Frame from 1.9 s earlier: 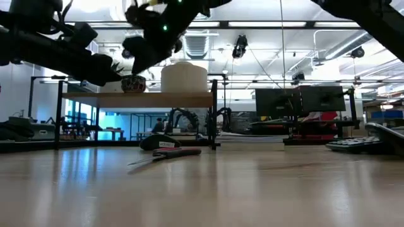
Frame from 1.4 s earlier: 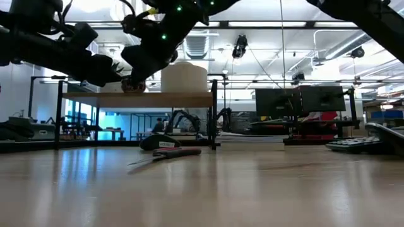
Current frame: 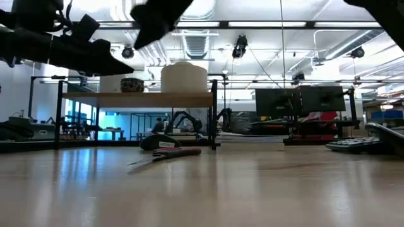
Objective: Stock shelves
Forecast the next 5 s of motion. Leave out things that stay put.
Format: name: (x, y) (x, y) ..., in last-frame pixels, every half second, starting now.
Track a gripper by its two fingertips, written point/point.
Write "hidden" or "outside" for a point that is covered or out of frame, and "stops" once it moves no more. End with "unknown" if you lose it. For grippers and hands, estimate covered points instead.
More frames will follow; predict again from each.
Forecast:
left gripper: (134, 71)/(131, 69) (150, 73)/(144, 72) (150, 86)/(136, 85) (142, 86)/(128, 86) (137, 86)/(125, 85) (132, 82)/(123, 82) (127, 64)/(120, 65) (123, 47)/(117, 48) (120, 37)/(116, 39) stops
right gripper: (134, 49)/(138, 48) (137, 59)/(140, 57) (152, 67)/(156, 66) (183, 67)/(186, 67) (202, 59)/(205, 59) (215, 52)/(218, 52) (204, 56)/(207, 56) (192, 60)/(196, 60) (184, 63)/(187, 63) (179, 63)/(182, 63) (175, 61)/(178, 61)

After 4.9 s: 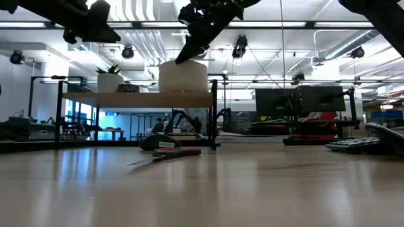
black computer mouse: (160, 143) (160, 143) (160, 143) (160, 143) (160, 143) (160, 143) (160, 143) (156, 143) (152, 143) stops
left gripper: (121, 40)/(116, 42) (124, 38)/(120, 40) (126, 39)/(122, 39) (123, 46)/(121, 43) (120, 57)/(118, 54) (120, 66)/(118, 63) (120, 73)/(119, 71) (120, 75)/(119, 72) (119, 76)/(119, 74) (118, 78)/(119, 75) (118, 80)/(118, 78)
right gripper: (175, 63)/(179, 63) (173, 51)/(176, 51) (176, 37)/(180, 37) (175, 44)/(179, 44) (162, 79)/(168, 80) (150, 104)/(162, 106) (139, 124)/(154, 126) (131, 124)/(143, 126) (124, 124)/(132, 125) (120, 124)/(125, 125) (129, 123)/(135, 127)

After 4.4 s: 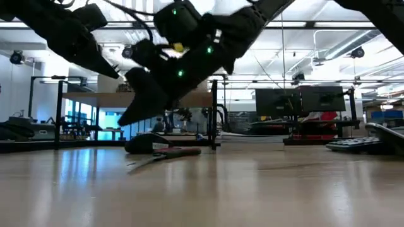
right gripper: (118, 124)/(123, 125) (127, 124)/(133, 126) (136, 123)/(142, 128) (143, 125)/(151, 131) (148, 139)/(153, 140) (138, 142)/(153, 137) (131, 119)/(136, 121) (142, 139)/(151, 141) (140, 141)/(152, 138) (139, 135)/(150, 132) (141, 141)/(155, 136)

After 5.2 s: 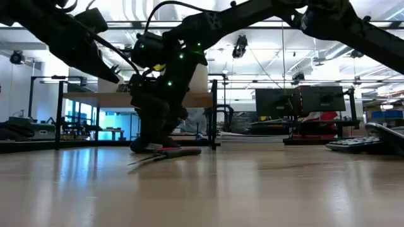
black computer mouse: (155, 144) (155, 144) (155, 144) (142, 144) (136, 144) (139, 144) (152, 143) (158, 144) (162, 144) (162, 144) (165, 143)
red and black scissors: (166, 155) (163, 156) (163, 156) (163, 156) (163, 156) (163, 156) (163, 156) (163, 156) (160, 156) (157, 157) (157, 156)
left gripper: (117, 83)/(119, 81) (117, 83)/(119, 81) (117, 84)/(118, 81) (116, 84)/(117, 82) (109, 82)/(111, 80) (108, 78)/(110, 76) (109, 80)/(111, 77) (108, 81)/(109, 78) (106, 82)/(108, 79) (109, 84)/(111, 82) (112, 89)/(114, 87)
right gripper: (141, 148)/(158, 142) (138, 149)/(175, 143) (146, 149)/(180, 145) (127, 147)/(162, 144) (111, 125)/(135, 129) (102, 142)/(119, 140) (122, 146)/(140, 142) (142, 138)/(151, 134) (160, 141)/(159, 137) (162, 150)/(159, 145) (164, 151)/(161, 146)

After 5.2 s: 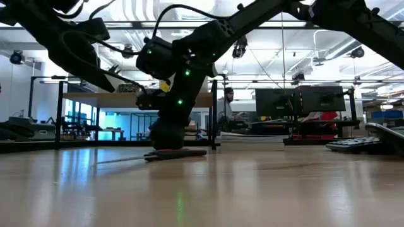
left gripper: (113, 92)/(115, 90) (113, 93)/(115, 91) (113, 94)/(114, 92) (114, 94)/(115, 91) (115, 93)/(116, 90) (115, 93)/(117, 91) (115, 94)/(117, 91) (115, 94)/(117, 92) (114, 96)/(116, 94) (115, 98)/(116, 95) (116, 100)/(118, 97)
right gripper: (167, 151)/(163, 146) (160, 142)/(166, 138) (157, 134)/(169, 132) (166, 131)/(177, 131) (176, 129)/(185, 130) (178, 133)/(187, 134) (176, 141)/(185, 143) (174, 148)/(182, 152) (177, 150)/(185, 153) (179, 150)/(186, 153) (181, 150)/(187, 153)

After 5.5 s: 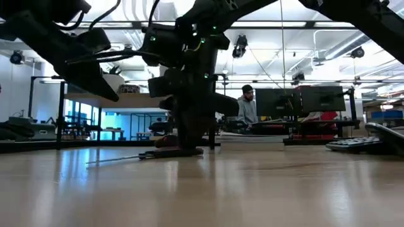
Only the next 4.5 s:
red and black scissors: (151, 156) (147, 128) (143, 101) (140, 79) (140, 78) (144, 67) (134, 31) (115, 7) hidden hidden
left gripper: (117, 102)/(119, 98) (125, 91)/(123, 95) (133, 80)/(128, 92) (141, 72)/(135, 89) (147, 76)/(146, 89) (141, 69)/(130, 82) (130, 33)/(116, 59) (113, 11)/(113, 36) outside outside
right gripper: (182, 150)/(188, 153) (176, 122)/(181, 125) (169, 93)/(174, 96) (164, 71)/(168, 73) (164, 69)/(169, 72) (183, 55)/(188, 57) (209, 31)/(214, 32) (168, 26)/(172, 28) outside outside

